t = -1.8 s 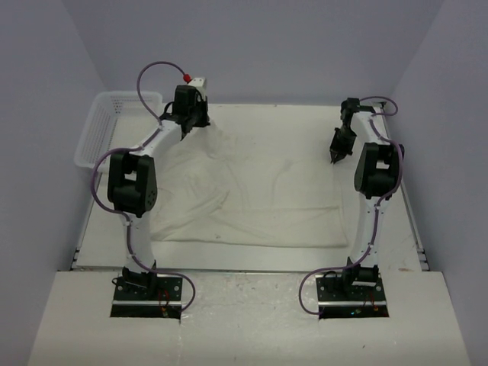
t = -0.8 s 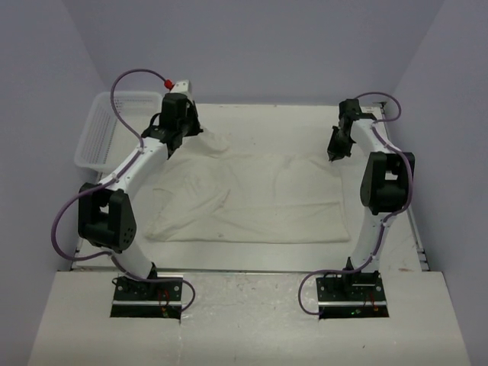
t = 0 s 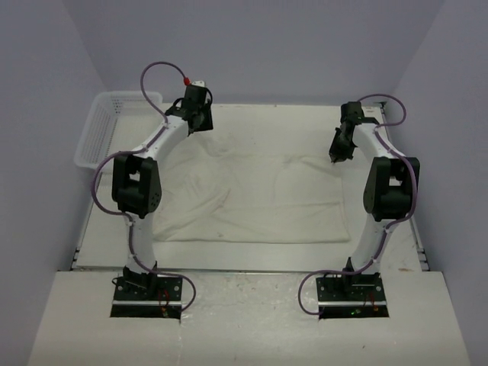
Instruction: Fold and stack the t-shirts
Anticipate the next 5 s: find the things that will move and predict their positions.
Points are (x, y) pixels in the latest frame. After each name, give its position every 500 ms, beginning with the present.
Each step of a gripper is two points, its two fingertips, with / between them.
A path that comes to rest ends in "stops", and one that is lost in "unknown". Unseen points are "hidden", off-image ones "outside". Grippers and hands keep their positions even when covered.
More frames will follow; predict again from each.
white t-shirt: (242, 194) (242, 194) (242, 194) (242, 194) (242, 194) (242, 193) (243, 195) (245, 198) (247, 202) (248, 207) (248, 210)
robot's left gripper: (201, 127)/(209, 126) (188, 120)/(197, 119) (190, 127)/(199, 126) (200, 127)/(206, 126) (205, 129)/(205, 129) (205, 122)/(205, 122) (206, 138)/(206, 138) (194, 135)/(194, 135) (189, 150)/(189, 150) (185, 159)/(185, 159) (179, 166)/(179, 166)
robot's right gripper: (334, 161)/(334, 161) (333, 162)/(333, 162) (333, 162)/(333, 162) (333, 163)/(333, 163) (333, 162)/(333, 162) (333, 163)/(333, 163) (331, 164)/(332, 164) (334, 169)/(334, 169) (341, 168)/(341, 168) (341, 177)/(341, 177) (339, 181)/(340, 181)

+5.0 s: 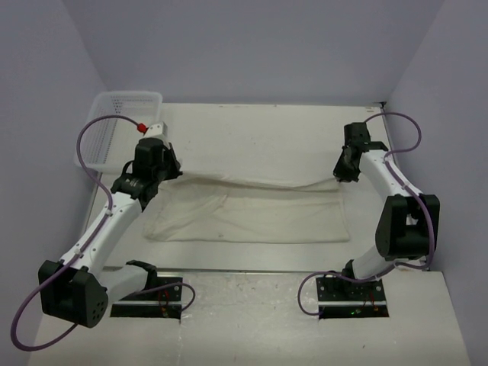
robot's left gripper: (179, 164)/(179, 164) (177, 175)/(177, 175) (177, 194)/(184, 192) (181, 183)/(181, 183) (197, 184)/(207, 182) (208, 180)/(217, 178) (208, 181)/(217, 180) (209, 188)/(215, 187) (210, 188)/(210, 188) (213, 182)/(213, 182) (222, 225)/(222, 225)
robot's right gripper: (339, 180)/(339, 180) (339, 187)/(339, 187) (331, 198)/(334, 200) (319, 171)/(333, 176) (312, 170)/(326, 174) (311, 171)/(325, 175) (311, 170)/(325, 174) (311, 172)/(325, 175) stops

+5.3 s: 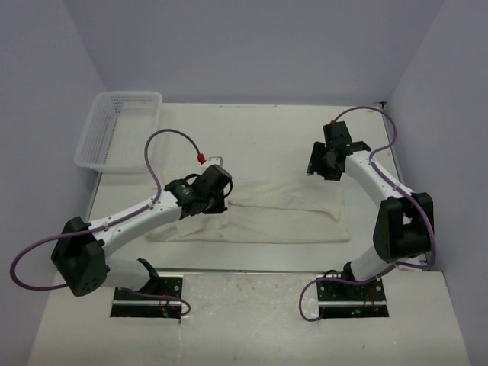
robot's left gripper: (220, 207)/(221, 207) (205, 185)/(205, 185) (196, 188)/(196, 188) (196, 192)/(196, 192) (196, 196)/(196, 196) (195, 198)/(195, 198) (195, 198)/(195, 198) (195, 198)/(195, 198) (188, 194)/(188, 194) (185, 194)/(185, 194) (190, 193)/(190, 193)
robot's right gripper: (310, 174)/(324, 178) (316, 177)/(330, 181) (333, 188)/(347, 194) (332, 193)/(341, 198) (335, 193)/(339, 195) (340, 179)/(340, 179) (340, 178)/(340, 178) (348, 176)/(350, 177) (316, 172)/(316, 172) (297, 183)/(297, 183) (291, 195)/(291, 195)

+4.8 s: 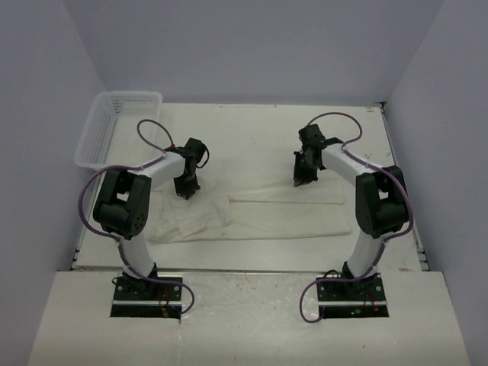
white t-shirt: (249, 208) (247, 203) (244, 198) (237, 196) (231, 194) (233, 194) (233, 194) (233, 194) (232, 193) (231, 187) (232, 181)
robot's left gripper: (187, 197)/(187, 197) (191, 188)/(191, 188) (202, 164)/(202, 164) (213, 146)/(213, 146) (227, 135)/(227, 135) (231, 113)/(232, 113) (203, 141)/(203, 141) (205, 172)/(205, 172) (208, 167)/(208, 167) (215, 150)/(215, 150) (214, 146)/(214, 146)
robot's right gripper: (295, 185)/(295, 185) (288, 195)/(288, 195) (277, 202)/(277, 202) (254, 215)/(254, 215) (245, 220)/(245, 220) (252, 207)/(252, 207) (273, 215)/(273, 215) (255, 235)/(255, 235) (251, 240)/(251, 240) (240, 234)/(240, 234) (248, 220)/(248, 220)

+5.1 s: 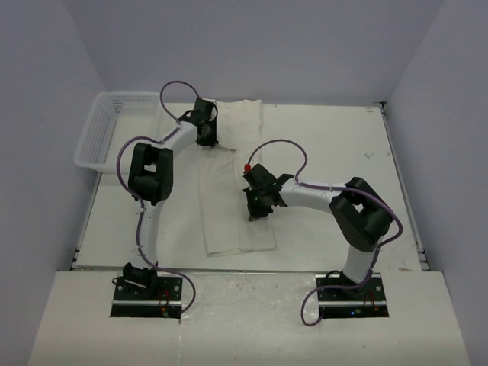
robot's left gripper: (213, 145)/(213, 145) (210, 141)/(211, 141) (217, 112)/(217, 112) (230, 145)/(230, 145) (225, 153)/(225, 153) (225, 118)/(231, 118) (211, 157)/(216, 156) (200, 194)/(205, 193) (197, 221)/(204, 220) (200, 246)/(210, 243) (202, 256)/(211, 253)
robot's right gripper: (250, 219)/(250, 219) (255, 212)/(255, 212) (271, 218)/(271, 218) (280, 228)/(280, 228) (271, 225)/(281, 225) (269, 239)/(279, 239) (269, 247)/(277, 248) (270, 248)/(273, 249) (272, 251)/(272, 251) stops

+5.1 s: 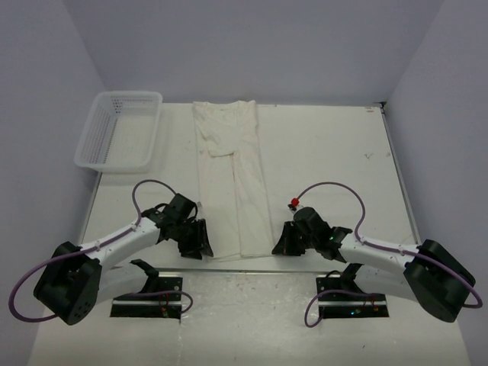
white t-shirt: (232, 182) (232, 182) (232, 184) (233, 185) (232, 167) (231, 158) (230, 156) stops
robot's left gripper: (203, 257)/(212, 255) (209, 260)/(213, 259) (209, 261)/(209, 261) (205, 263)/(205, 263) (209, 198)/(209, 198) (210, 175)/(210, 175) (203, 173)/(203, 173) (199, 156)/(201, 155) (238, 155)/(238, 155) (219, 173)/(221, 173) (216, 186)/(217, 185)
robot's right gripper: (273, 252)/(273, 252) (272, 253)/(272, 253) (271, 256)/(271, 256) (273, 253)/(273, 253) (266, 193)/(266, 193) (262, 163)/(262, 163) (259, 160)/(259, 160) (256, 150)/(263, 150) (268, 160)/(268, 160) (266, 202)/(266, 202) (259, 202)/(268, 201)

